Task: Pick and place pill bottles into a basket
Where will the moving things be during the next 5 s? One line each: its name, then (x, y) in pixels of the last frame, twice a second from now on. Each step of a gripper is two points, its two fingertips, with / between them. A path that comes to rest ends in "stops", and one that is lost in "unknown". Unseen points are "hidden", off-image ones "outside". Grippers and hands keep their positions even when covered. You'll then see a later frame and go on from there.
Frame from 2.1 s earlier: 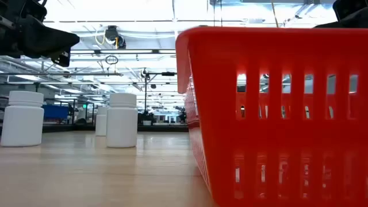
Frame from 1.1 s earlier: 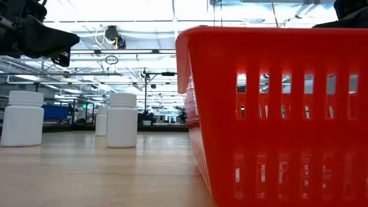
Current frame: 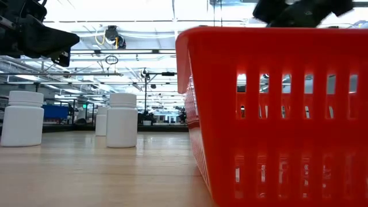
white pill bottle: hidden hidden hidden hidden hidden (271, 105) (305, 37) hidden hidden hidden (365, 109)
right gripper: (262, 43)/(279, 43) (262, 91)/(277, 90) (262, 101)/(299, 101) (270, 109)/(299, 109) (268, 100)/(293, 102) (262, 82)/(284, 88) (284, 24)/(321, 25) outside outside outside (339, 66)/(367, 66)

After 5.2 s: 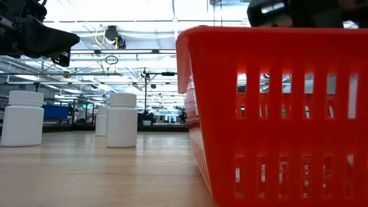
red plastic basket: (282, 117) (288, 114) stops
white pill bottle: hidden hidden hidden hidden hidden hidden hidden hidden hidden (255, 30) (289, 19)
right gripper: (339, 66)/(367, 66) (347, 90)/(367, 84) (330, 81)/(367, 72) (213, 18)/(270, 0) (216, 55)/(262, 55) (226, 77)/(267, 77) (235, 97)/(270, 97) (241, 109)/(267, 109) (241, 70)/(266, 70) (241, 30)/(265, 31) (270, 6)/(304, 6)

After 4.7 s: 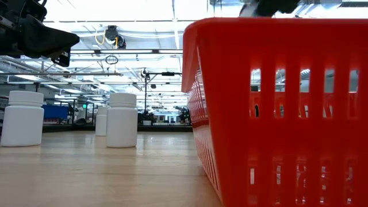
red plastic basket: (290, 113) (290, 113) (290, 113) (290, 112) (293, 116) (293, 117) stops
white pill bottle: (255, 30) (312, 12) (333, 47) (354, 46) (336, 55) (345, 89) (348, 110) stops
right gripper: (240, 14)/(265, 16) (290, 0)/(331, 0) (299, 13)/(357, 7) (325, 9)/(367, 3) (301, 28)/(366, 22) (304, 72)/(367, 60) (306, 99)/(367, 86) (304, 92)/(367, 81) (251, 32)/(298, 22) (262, 24)/(296, 18) (289, 28)/(310, 27)

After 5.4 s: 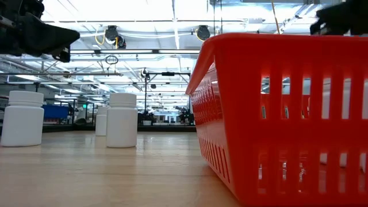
white pill bottle: (122, 121) (122, 121) (122, 121) (122, 121) (122, 121) (122, 121) (124, 120) (135, 109) (172, 59) (209, 7) hidden
left gripper: (80, 35)/(78, 37) outside outside outside (147, 81)/(146, 81) (131, 96)/(132, 96) (123, 105)/(125, 106) (134, 91)/(133, 93) (169, 42)/(162, 44) (202, 0)/(191, 0) outside

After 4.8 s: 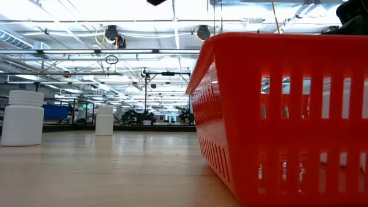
red plastic basket: (294, 118) (294, 118) (294, 118) (294, 118) (292, 119) (290, 120) (290, 120) (282, 120) (279, 119) (279, 119) (271, 113)
white pill bottle: (348, 110) (348, 110) (348, 110) (348, 110) (344, 112) (340, 113) (340, 113) (322, 113) (318, 113) (319, 113) (311, 108)
white pill bottle: hidden (266, 0) (273, 20) (272, 55) (264, 83) (258, 104) (255, 115) (256, 131) (255, 137) (253, 139) (229, 133)
left gripper: outside outside (268, 0)/(247, 2) (275, 16)/(254, 28) (262, 51)/(248, 61) (249, 76)/(239, 84) (237, 81)/(229, 90) (215, 88)/(213, 95) (223, 91)/(214, 98) (239, 94)/(220, 100) (247, 114)/(221, 112)
right gripper: (313, 38)/(317, 37) (312, 39)/(316, 38) (311, 41)/(315, 39) (309, 42)/(313, 42) (306, 44)/(310, 43) (305, 46)/(309, 44) stops

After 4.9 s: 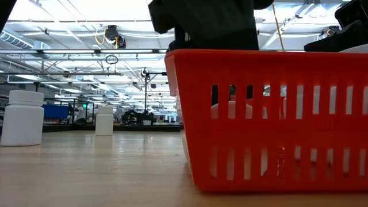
red plastic basket: (274, 120) (259, 86) (247, 89) (224, 113) stops
white pill bottle: (360, 112) (352, 102) (351, 112) (337, 119) (330, 122) stops
white pill bottle: (315, 113) (294, 89) (299, 102) (253, 112) (248, 129) stops
white pill bottle: (239, 140) (190, 106) (170, 112) (137, 143) stops
left gripper: (244, 109)/(219, 109) (256, 131)/(233, 124) (247, 147)/(227, 135) (207, 110)/(195, 100) (200, 97)/(192, 90) (170, 64)/(176, 56) (175, 39)/(173, 33) (193, 23)/(173, 15) (206, 9)/(169, 0) (158, 29)/(162, 6) (133, 49)/(195, 14)

